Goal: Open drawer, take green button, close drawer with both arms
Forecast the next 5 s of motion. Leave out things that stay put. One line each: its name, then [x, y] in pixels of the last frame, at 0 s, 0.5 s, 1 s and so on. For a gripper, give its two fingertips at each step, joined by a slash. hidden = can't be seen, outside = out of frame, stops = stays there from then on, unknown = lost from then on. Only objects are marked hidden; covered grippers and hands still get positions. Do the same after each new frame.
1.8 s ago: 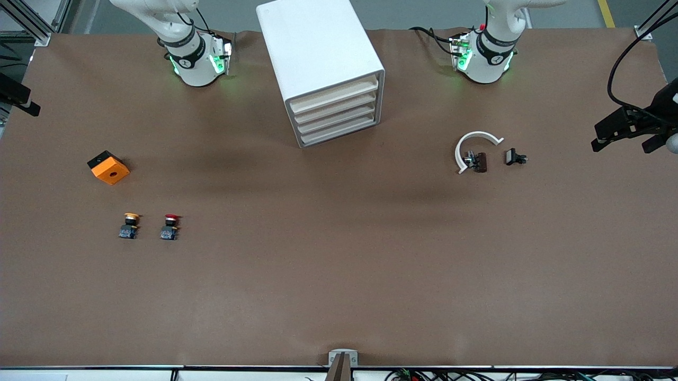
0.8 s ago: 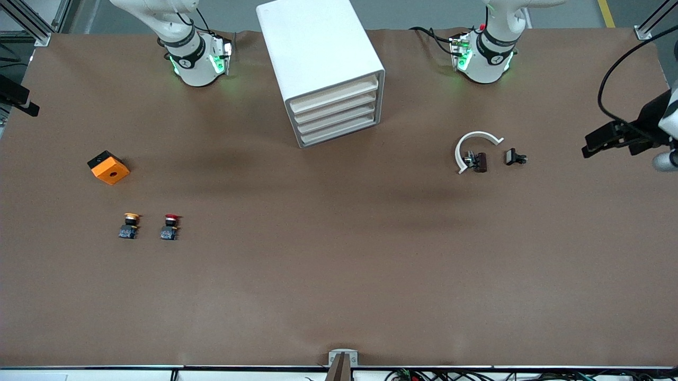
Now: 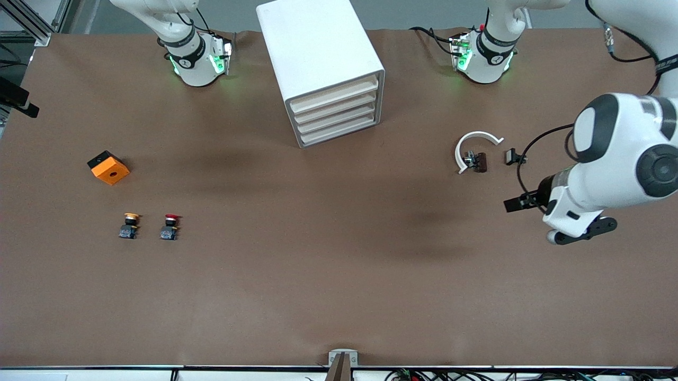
robot's left gripper: [509, 205]/[542, 195] [472, 218]/[498, 198] [436, 205]/[450, 178] [410, 176]/[418, 149] [389, 155]/[396, 130] [378, 149]/[383, 126] [373, 134]/[379, 115] [373, 131]/[380, 113] [371, 133]/[376, 117] [367, 134]/[371, 118] [365, 127]/[367, 117]
robot's right gripper: outside/[36, 114] outside/[36, 114] outside/[36, 114] outside/[35, 114] outside/[35, 114] [1, 120]/[44, 122] [24, 141]/[64, 144] [21, 141]/[61, 144] [21, 144]/[61, 148] [19, 144]/[57, 153] [25, 143]/[62, 158]

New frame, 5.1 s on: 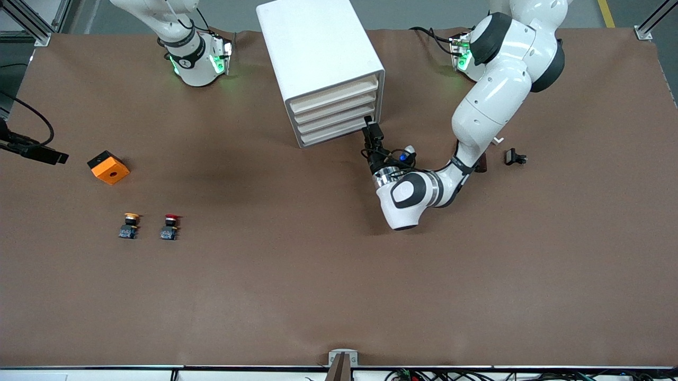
white drawer: [326, 93] [326, 93] [326, 93] [326, 93] [326, 93] [326, 93] [334, 111] [337, 118] [340, 124] [343, 131] [343, 132]
green button: hidden hidden hidden hidden hidden hidden [359, 120] [361, 124] [364, 131] [368, 138] [368, 139]
robot's left gripper: [365, 126]/[367, 116] [368, 120]/[369, 111] [369, 115]/[369, 107] [368, 110]/[368, 103] [367, 106]/[367, 104] [367, 107]/[367, 104] [375, 122]/[375, 119] [380, 130]/[380, 128] [385, 140]/[385, 138] [389, 144]/[389, 141] [391, 151]/[392, 140]
robot's right gripper: [29, 142]/[65, 158] [51, 140]/[84, 161] [66, 139]/[97, 163] [79, 138]/[109, 163] [81, 137]/[110, 164] [91, 136]/[119, 163] [97, 135]/[125, 163] [115, 133]/[141, 162] [153, 127]/[176, 158] [216, 131]/[235, 162] [278, 129]/[291, 160]

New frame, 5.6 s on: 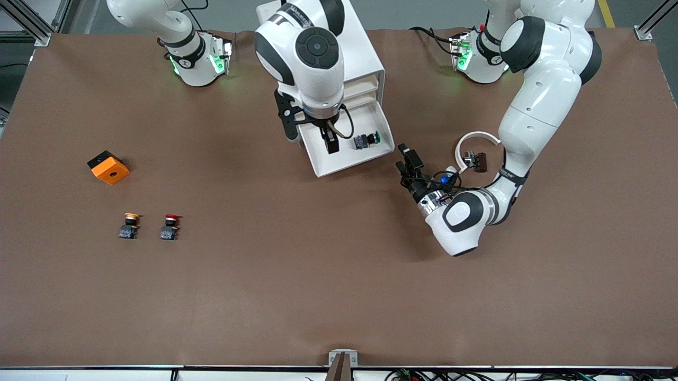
green button: [368, 140] [368, 140] [368, 140] [368, 140] [368, 140] [368, 140] [368, 140] [368, 141] [365, 153] [336, 167] [268, 185]
robot's left gripper: [398, 161]/[400, 145] [411, 174]/[418, 152] [432, 187]/[449, 165] [458, 218]/[481, 200] [477, 249]/[503, 236] [482, 270]/[511, 267] [497, 274]/[528, 270] [485, 256]/[515, 253] [448, 237]/[478, 233] [406, 216]/[435, 211] [377, 198]/[405, 193]
robot's right gripper: [320, 118]/[329, 148] [342, 124]/[349, 152] [352, 127]/[360, 154] [356, 129]/[365, 155] [357, 129]/[366, 154] [358, 129]/[366, 153] [358, 131]/[366, 151] [360, 137]/[365, 147] [363, 150]/[368, 160] [328, 164]/[338, 173] [260, 184]/[273, 191]

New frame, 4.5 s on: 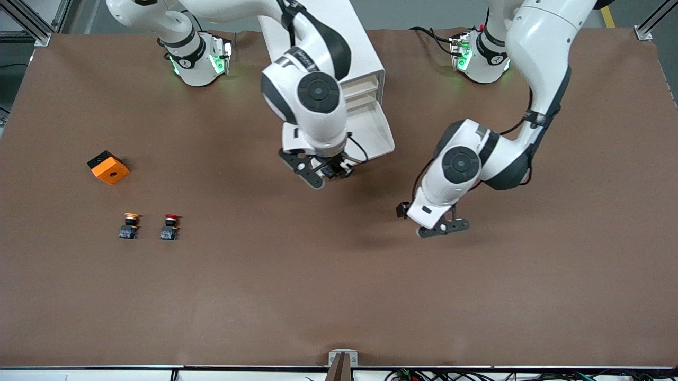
white drawer: [343, 132] [343, 132] [343, 132] [342, 131] [338, 124] [335, 117] [330, 101] [327, 94] stops
green button: [336, 167] [268, 185] [212, 206] [211, 211] [202, 216] [203, 217] [211, 217] stops
robot's left gripper: [406, 216]/[435, 211] [377, 198]/[405, 193] [356, 185]/[384, 181] [339, 174]/[366, 170] [332, 169]/[359, 163] [326, 162]/[352, 155] [316, 149]/[341, 142] [313, 146]/[338, 137] [311, 141]/[335, 131] stops
robot's right gripper: [328, 164]/[338, 173] [260, 184]/[273, 191] [207, 211]/[219, 214] [208, 215]/[220, 216] [191, 219]/[202, 221] [195, 221]/[206, 223] [206, 219]/[217, 221] [207, 220]/[218, 222] [204, 225]/[215, 228] [206, 226]/[217, 228] [198, 225]/[221, 231]

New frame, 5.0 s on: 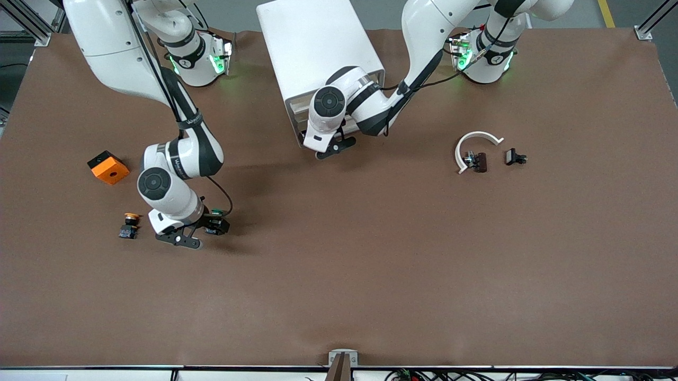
robot's left gripper: [309, 138]/[332, 128] [315, 149]/[340, 135] [341, 160]/[369, 147] [408, 150]/[443, 143] [506, 152]/[544, 150] [587, 158]/[628, 158] [604, 147]/[650, 147] [608, 149]/[655, 148] [608, 149]/[655, 149] [607, 149]/[654, 149] [601, 147]/[647, 148]
robot's right gripper: [196, 225]/[221, 231] [174, 220]/[203, 227] [118, 199]/[153, 204] [63, 180]/[102, 183] [23, 149]/[64, 154] [17, 146]/[60, 151] [5, 131]/[51, 135] [9, 117]/[54, 121] [10, 104]/[54, 108] [4, 102]/[49, 105] outside/[46, 104]

